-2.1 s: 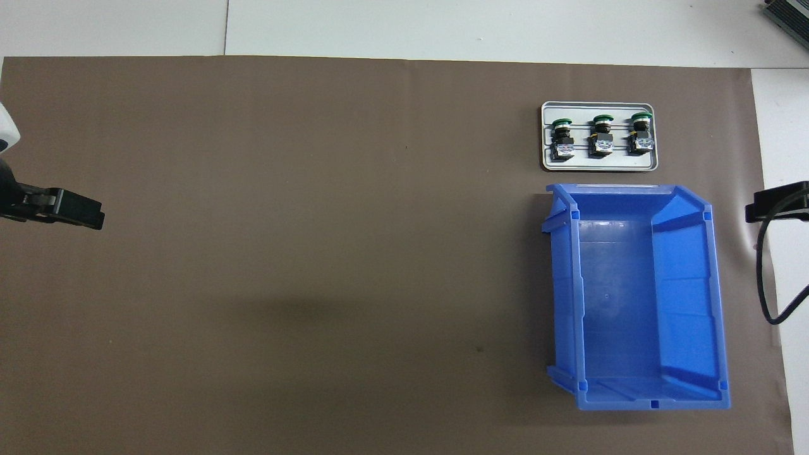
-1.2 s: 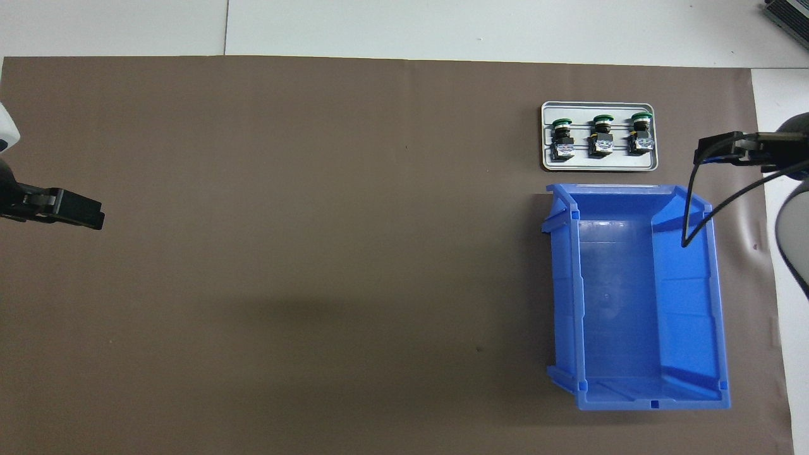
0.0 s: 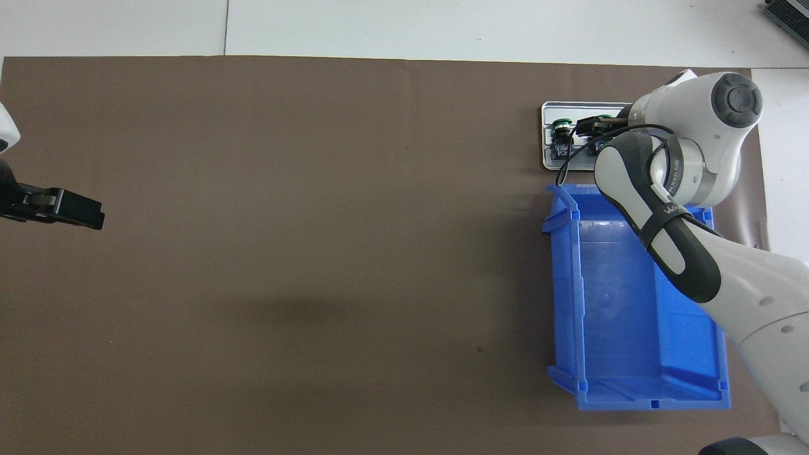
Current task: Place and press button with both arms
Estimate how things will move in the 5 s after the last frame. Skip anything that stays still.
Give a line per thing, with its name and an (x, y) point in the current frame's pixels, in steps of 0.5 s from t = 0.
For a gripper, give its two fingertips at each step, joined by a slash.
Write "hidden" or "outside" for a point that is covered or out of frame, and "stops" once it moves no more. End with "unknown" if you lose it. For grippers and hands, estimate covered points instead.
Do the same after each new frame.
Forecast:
green push button: (602, 136) (607, 125) (613, 114) (617, 106) hidden hidden hidden (318, 228) (319, 236) stops
robot's right gripper: (620, 135)/(580, 133) (611, 145)/(582, 144) (613, 140)/(595, 139) (632, 115)/(610, 110) (517, 141)/(502, 122) (384, 191)/(380, 169) (311, 218)/(309, 198) (307, 240)/(305, 221) (313, 249)/(308, 221) (327, 227)/(311, 178) (477, 156)/(438, 112)

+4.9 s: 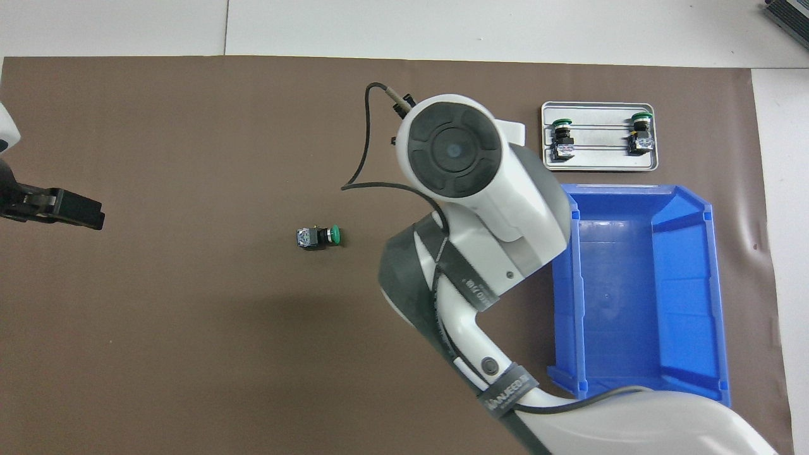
green push button: (319, 236) (319, 236) (319, 236) (319, 236) (319, 236) (319, 236) hidden hidden hidden hidden (288, 210)
robot's left gripper: (94, 220)/(23, 214) (125, 212)/(61, 185) (213, 210)/(165, 170) (290, 225)/(264, 179) (307, 228)/(290, 185) (324, 232)/(312, 196) (344, 242)/(335, 208) (340, 249)/(333, 216) (335, 240)/(332, 221) (317, 213)/(312, 194) (293, 222)/(288, 204)
robot's right gripper: (446, 167)/(411, 121) (654, 121)/(599, 92) (785, 148)/(713, 125) (798, 204)/(725, 197) (783, 211)/(710, 207) (785, 216)/(711, 212) (793, 229)/(717, 225) (784, 228)/(710, 223) stops

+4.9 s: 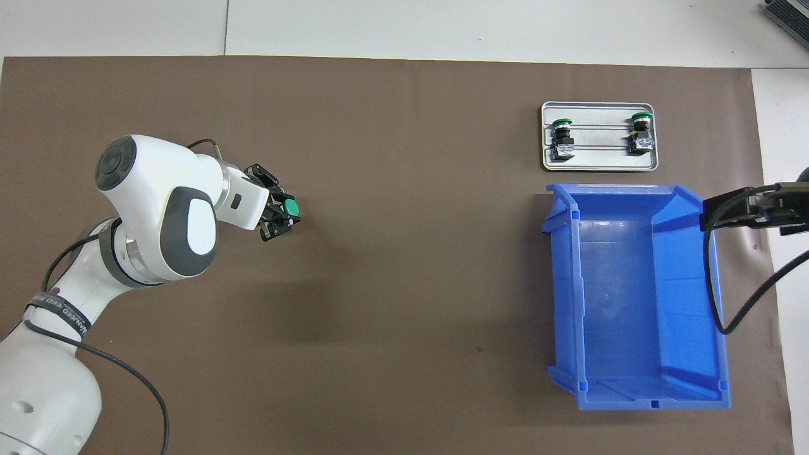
green push button: (287, 210) (295, 213) (304, 215) (312, 220) (309, 233) (306, 242) stops
robot's left gripper: (294, 218)/(289, 200) (306, 225)/(301, 207) (315, 217)/(307, 199) (319, 224)/(311, 205) (316, 236)/(308, 218) (315, 244)/(306, 220) (310, 252)/(295, 215) (298, 258)/(284, 221) (243, 261)/(234, 223) (202, 241)/(193, 205) (177, 209)/(172, 201)

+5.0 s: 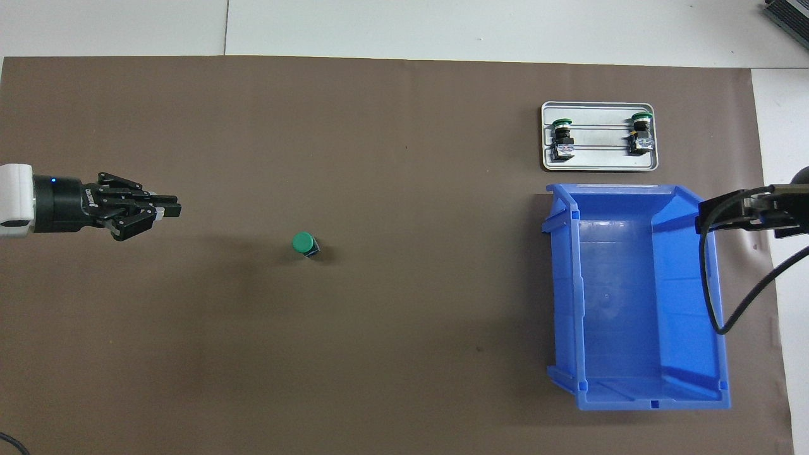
robot's left gripper: (177, 210)/(172, 200) (178, 205)/(177, 204) (231, 208)/(231, 208) (293, 227)/(292, 226) (297, 234)/(297, 234) (297, 234)/(297, 234) (266, 221)/(245, 213) (210, 215)/(159, 206) (139, 193)/(74, 187) (122, 190)/(53, 188) (115, 204)/(45, 200)
robot's right gripper: (775, 229)/(701, 225) (774, 229)/(701, 225) (774, 229)/(701, 225) (774, 229)/(701, 225) (774, 226)/(700, 222) (772, 226)/(699, 222) (770, 227)/(698, 223) (718, 225)/(647, 214) (534, 224)/(470, 217) (354, 245)/(295, 254) (320, 225)/(274, 242)

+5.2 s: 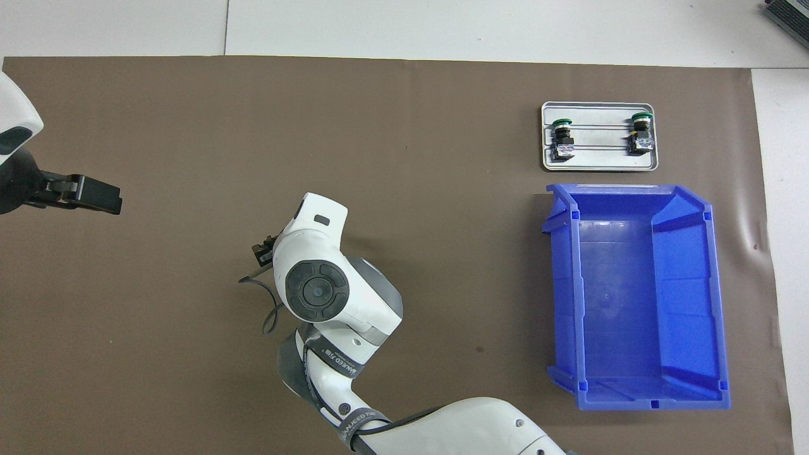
green push button: hidden hidden hidden hidden hidden (645, 166) (622, 208) (622, 234) (617, 241) stops
robot's right gripper: (317, 221)/(273, 239) (323, 227)/(281, 248) (314, 231)/(298, 239) (323, 200)/(305, 208) (478, 130)/(456, 137) (648, 147)/(629, 154) (625, 206)/(608, 211) (626, 232)/(610, 237) (630, 236)/(605, 243) (654, 212)/(609, 224) (704, 173)/(648, 181)

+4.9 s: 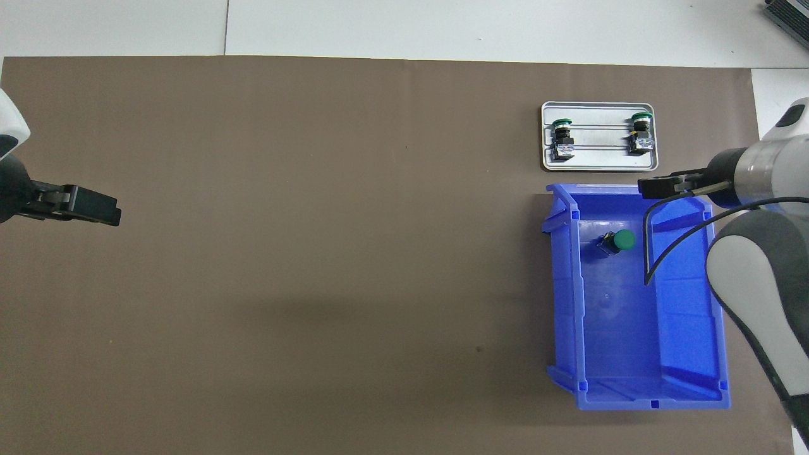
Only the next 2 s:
robot's right gripper: (693, 175)/(640, 186) (789, 180)/(718, 176) outside/(764, 209) outside/(746, 220) (804, 223)/(731, 221)

